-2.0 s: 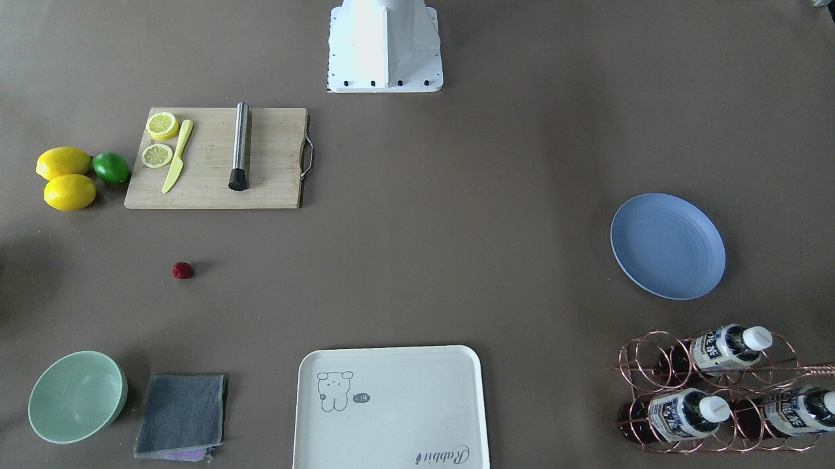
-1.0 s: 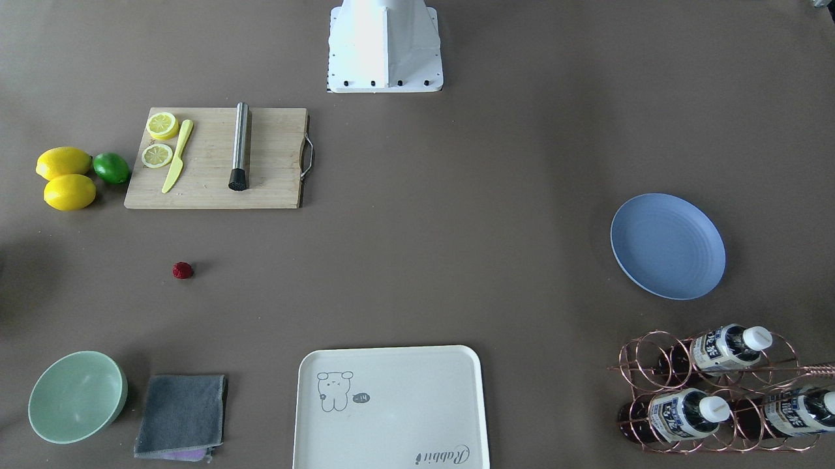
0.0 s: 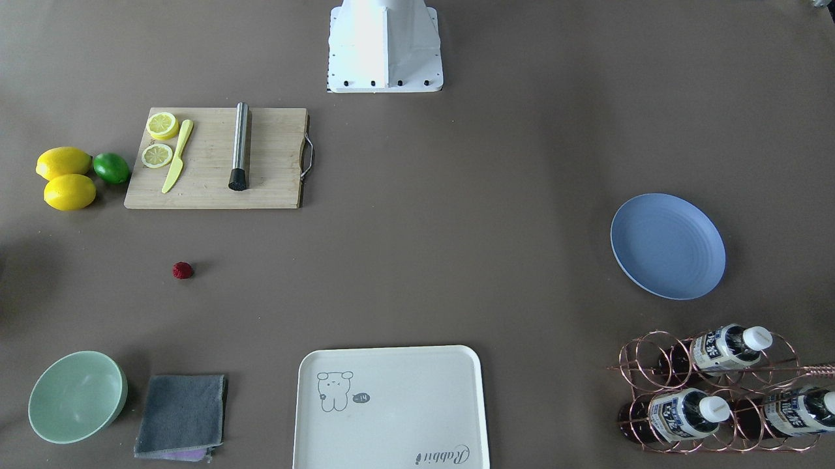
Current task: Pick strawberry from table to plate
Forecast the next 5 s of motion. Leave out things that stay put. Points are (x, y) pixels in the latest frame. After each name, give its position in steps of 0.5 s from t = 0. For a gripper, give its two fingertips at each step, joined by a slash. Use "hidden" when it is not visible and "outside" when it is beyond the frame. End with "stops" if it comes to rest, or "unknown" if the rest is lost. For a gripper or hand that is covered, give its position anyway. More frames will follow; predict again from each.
blue plate: (668, 246) (668, 246) (668, 246) (668, 246) (668, 246) (668, 246) (665, 247) (657, 248) (622, 250) (583, 252) (491, 238)
robot's left gripper: outside outside outside outside/(799, 185) (783, 237)/(739, 227) (746, 255)/(707, 246) (733, 257)/(701, 250) (714, 255)/(705, 254) (705, 257)/(704, 257) (643, 251)/(642, 250) (511, 237)/(509, 237)

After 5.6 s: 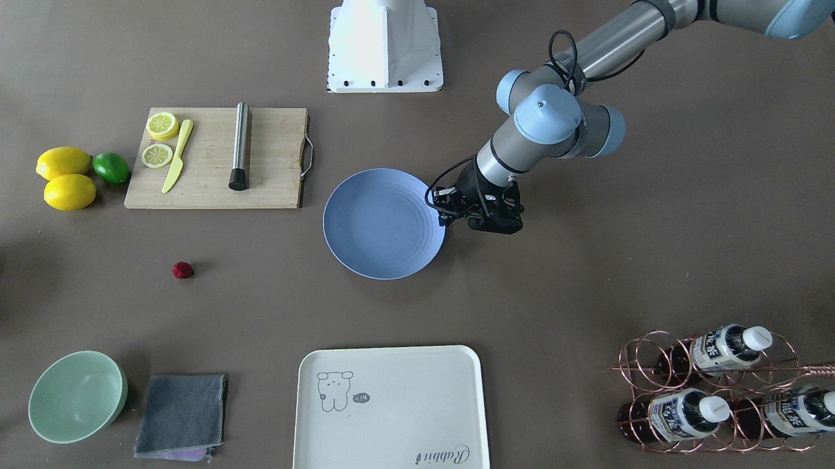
red strawberry: (183, 270) (183, 270) (183, 270) (183, 270) (183, 270) (183, 270) (187, 267) (219, 254) (315, 218) hidden hidden
robot's left gripper: (445, 219)/(444, 219) (442, 218)/(440, 218) (457, 222)/(437, 219) (523, 198)/(483, 193) (605, 176)/(563, 168) (626, 173)/(584, 165) (627, 173)/(585, 165) (630, 172)/(588, 164) (669, 161)/(629, 154) (722, 162)/(680, 154) (732, 162)/(690, 154)
robot's right gripper: outside outside outside (43, 193)/outside (163, 233)/(110, 243) (203, 269)/(157, 277) (199, 273)/(174, 278) (217, 262)/(200, 265) (327, 221)/(311, 223) (392, 209)/(376, 210) (392, 216)/(377, 216)

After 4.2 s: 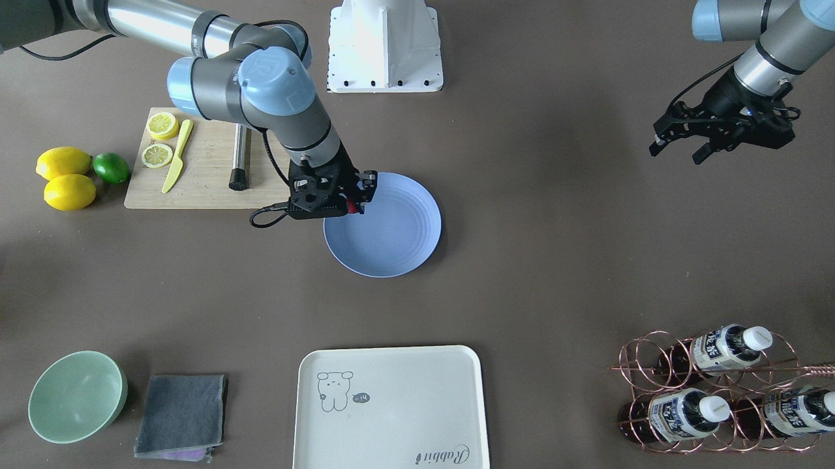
red strawberry: (352, 206) hidden hidden hidden hidden (378, 216) stops
robot's left gripper: (694, 161)/(654, 153) (727, 162)/(685, 154) (733, 163)/(691, 155) (733, 164)/(691, 156) (744, 160)/(702, 151) (822, 153)/(775, 141) outside outside outside stops
robot's right gripper: (362, 211)/(346, 212) (394, 213)/(378, 214) (392, 217)/(377, 218) (391, 220)/(374, 221) (375, 212)/(327, 214) (207, 203)/(149, 212) outside outside outside stops

